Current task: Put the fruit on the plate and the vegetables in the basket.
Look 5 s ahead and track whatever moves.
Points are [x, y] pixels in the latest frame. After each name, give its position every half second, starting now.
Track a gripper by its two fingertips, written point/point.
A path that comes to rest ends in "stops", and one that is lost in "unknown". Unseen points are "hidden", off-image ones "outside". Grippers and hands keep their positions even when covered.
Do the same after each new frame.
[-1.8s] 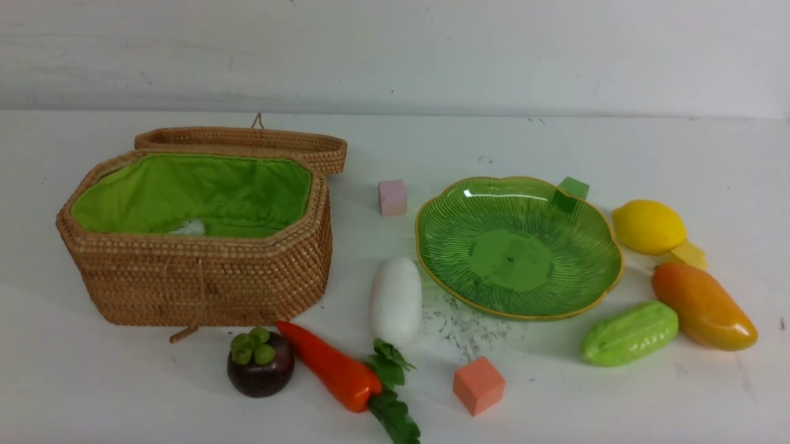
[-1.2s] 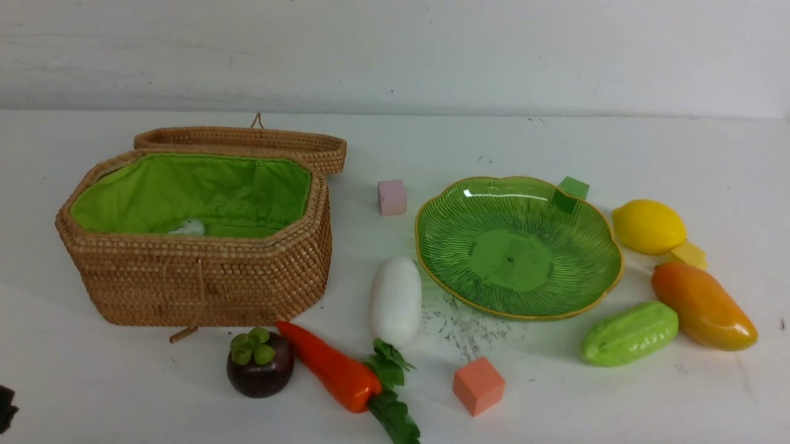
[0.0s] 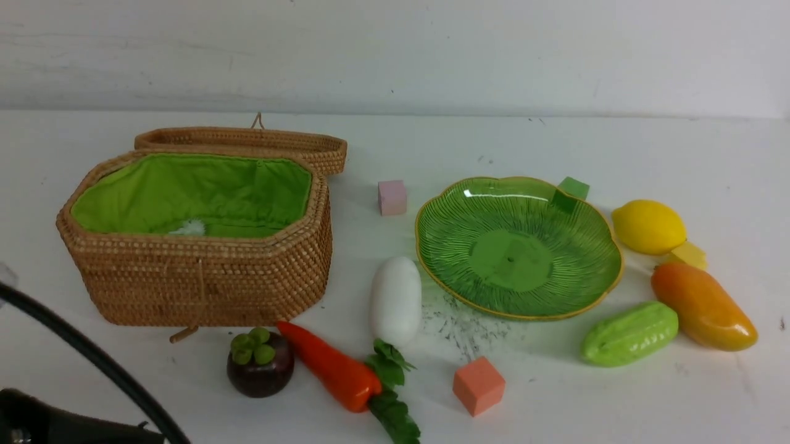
dark purple mangosteen: [260, 363] [260, 363] [260, 363] [261, 363] [254, 373] [314, 359] [462, 299] [541, 273] [540, 284] stops
robot's left gripper: outside [233, 417]/[233, 417] [224, 350]/[283, 378] [226, 343]/[285, 366] [248, 351]/[300, 373] [215, 363]/[275, 379] [500, 231]/[556, 254] [532, 265]/[578, 286] [519, 210]/[569, 236] [416, 197]/[416, 197] [344, 367]/[340, 415]

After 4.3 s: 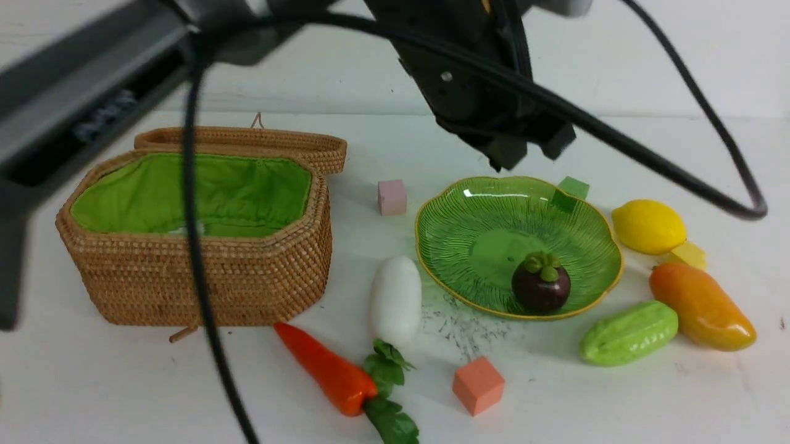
orange carrot with leaves: [343, 380] [338, 380] [332, 381] [309, 400] [265, 257] [224, 177] [239, 216] [244, 231] hidden hidden hidden
white radish with leaves: [395, 319] [395, 319] [395, 319] [395, 319] [395, 319] [395, 319] [395, 319] [395, 319] [395, 319] [401, 301] [393, 300]
robot's left gripper: [507, 149]/[509, 150] [329, 392]/[329, 400] [350, 358]/[339, 422] [339, 396]/[331, 437] [279, 209]/[285, 258] [186, 136]/[199, 175] [188, 119]/[215, 182] [386, 259]/[386, 259] [390, 292]/[444, 321] [387, 279]/[433, 307] [378, 289]/[420, 309]

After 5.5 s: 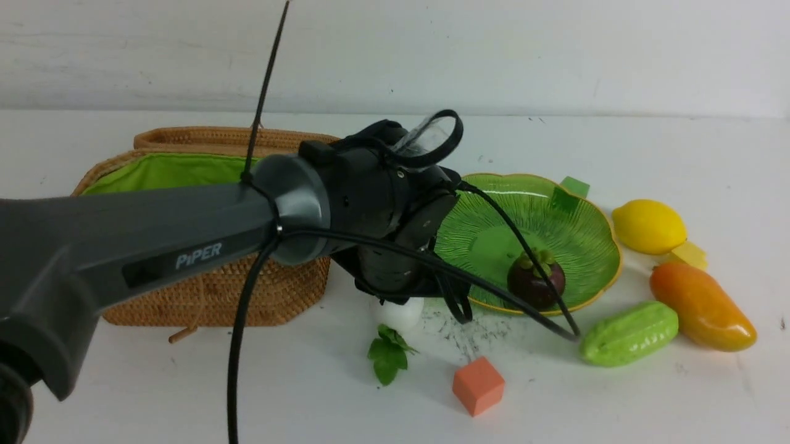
white radish with leaves: [397, 305] [397, 305] [396, 300] [388, 285] [336, 249] [240, 193] [216, 194] [240, 234] [244, 242] stops
robot's left gripper: [392, 290]/[393, 290] [384, 279]/[445, 299] [379, 299]/[432, 320] [357, 302]/[402, 318] [383, 238]/[436, 261] [214, 134]/[235, 187] [169, 137]/[188, 183] [159, 127]/[189, 175] [244, 163]/[244, 163] [149, 384]/[149, 384] [124, 384]/[124, 384]
robot's right gripper: outside outside outside outside outside outside outside outside outside [714, 282]/[748, 286] [627, 303]/[679, 329]

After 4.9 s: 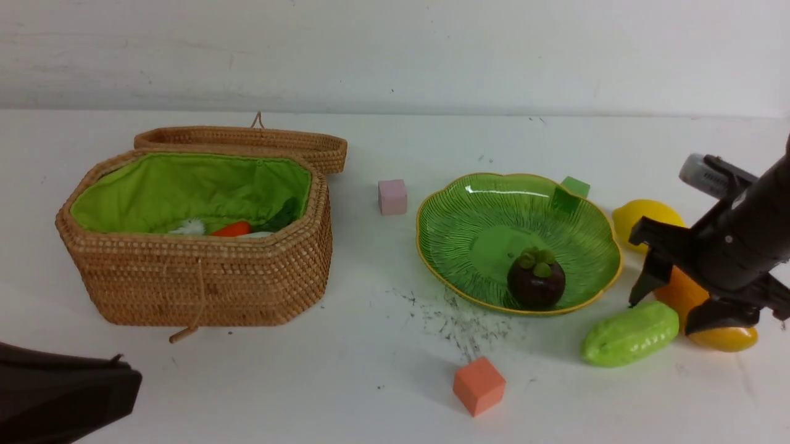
light green gourd: [630, 334] [641, 346] [653, 357] [514, 269] [275, 116] [206, 121] [180, 166] [154, 211] stops
orange mango: [702, 307] [701, 307] [700, 306] [701, 306] [702, 307] [702, 307] [702, 307] [702, 307] [704, 307] [705, 326] [613, 228]
robot's left gripper: [123, 384]/[123, 384] [124, 390]/[124, 390] [127, 396]/[127, 396] [99, 359]/[99, 359] outside outside [92, 301]/[92, 301] [167, 375]/[167, 375] [170, 378]/[170, 378] [169, 382]/[170, 382] [174, 291]/[175, 291]
robot's right gripper: [631, 296]/[683, 322] [617, 317]/[667, 344] [614, 353]/[659, 371] [605, 289]/[657, 298] [240, 95]/[286, 71] [187, 171]/[240, 133] [405, 46]/[412, 41] [767, 252]/[788, 250] [675, 293]/[737, 291] [663, 342]/[714, 340] [543, 211]/[590, 212]

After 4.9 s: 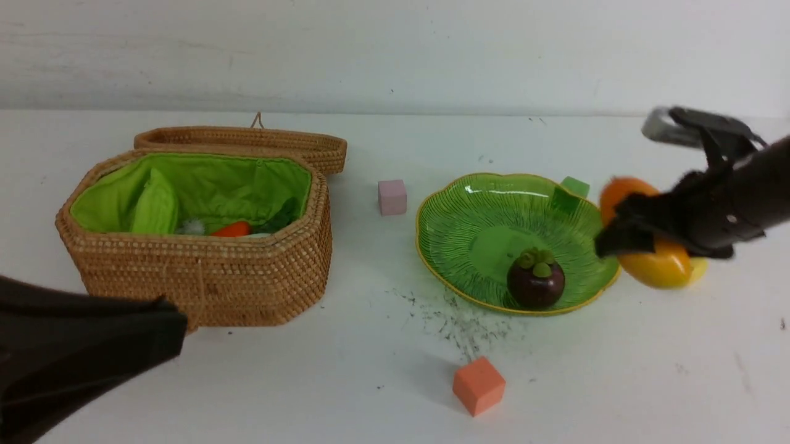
orange mango: [644, 233] [490, 207] [467, 241] [475, 236] [479, 233] [480, 233] [482, 237] stops
yellow lemon: hidden [649, 227] [649, 227] [649, 227] [654, 227] [659, 228] [644, 232] [600, 238] [572, 242] [568, 244] [564, 245]
robot's left gripper: [172, 323]/[172, 324] [187, 295]/[188, 295] [190, 296]/[191, 297] [190, 300]/[191, 301] [187, 331]/[187, 332] [188, 330]/[189, 331] [188, 308]/[189, 309] [179, 210]/[181, 211] [178, 204]/[180, 206] [71, 287]/[71, 287] [126, 427]/[127, 427]
robot's right gripper: [592, 244]/[641, 247] [454, 219]/[503, 209] [535, 158]/[561, 160] [682, 201]/[706, 196] [636, 216]/[679, 198] [624, 243]/[658, 224] [632, 218]/[668, 203] [561, 198]/[597, 191] [566, 178]/[607, 170] [705, 153]/[706, 153] outside

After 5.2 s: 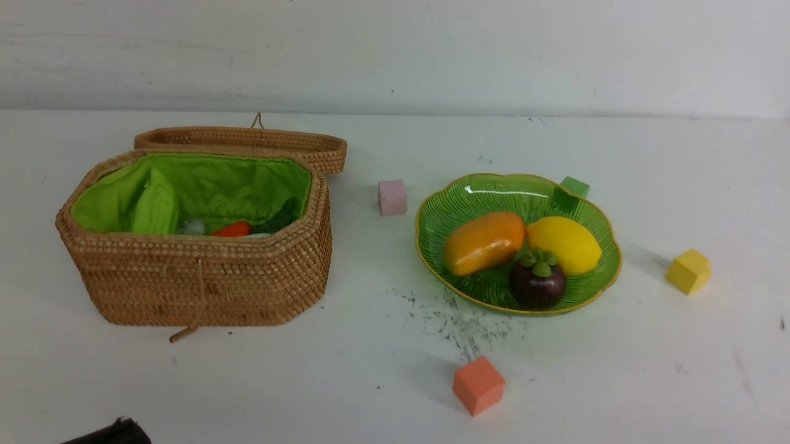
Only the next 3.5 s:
robot's left gripper: [139, 443]/[139, 443] outside outside outside outside outside outside outside

